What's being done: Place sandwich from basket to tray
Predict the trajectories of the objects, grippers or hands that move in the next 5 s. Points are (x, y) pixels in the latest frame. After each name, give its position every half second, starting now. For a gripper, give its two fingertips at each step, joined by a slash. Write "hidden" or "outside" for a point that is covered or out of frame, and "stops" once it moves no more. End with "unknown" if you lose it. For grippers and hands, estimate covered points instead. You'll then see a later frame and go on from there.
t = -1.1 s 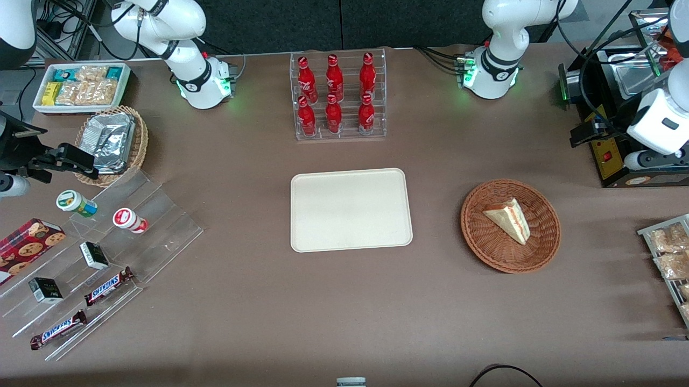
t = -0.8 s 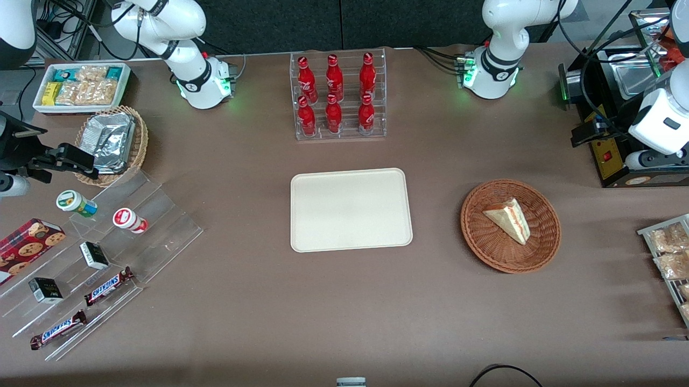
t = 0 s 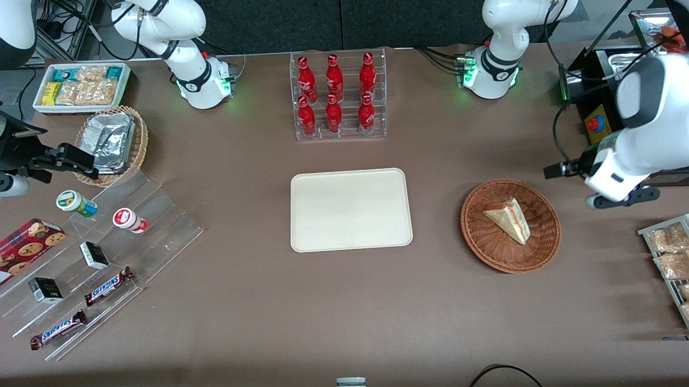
triangular sandwich: (509, 219) (509, 219) (509, 219) (509, 219) (509, 219) (510, 219) (517, 213) (484, 208) (425, 206) (371, 210) (354, 210)
gripper: (547, 176)/(583, 169) (528, 207)/(556, 190) (510, 219)/(533, 198) (505, 218)/(527, 198) (503, 220)/(523, 200) (503, 218)/(515, 204) (515, 204)/(521, 197) (487, 196)/(492, 192) (421, 191)/(427, 189) (369, 196)/(374, 196) (356, 199)/(361, 199)

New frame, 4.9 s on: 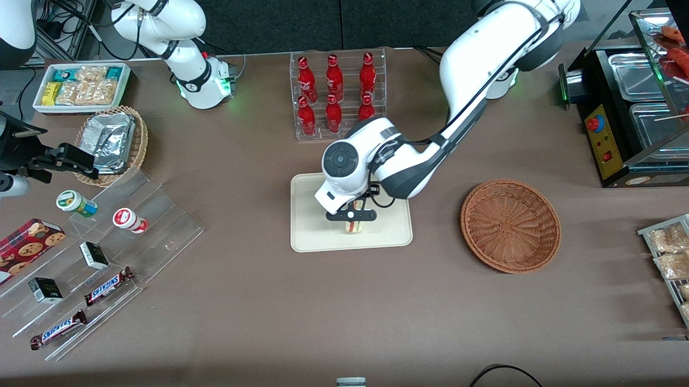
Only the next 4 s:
gripper: (357, 197)/(362, 197) (359, 203)/(364, 203) (358, 202)/(362, 201) (353, 201)/(365, 200) (344, 204)/(372, 201) (371, 210)/(402, 202) (430, 226)/(463, 215) (491, 199)/(529, 195) (538, 140)/(582, 139)

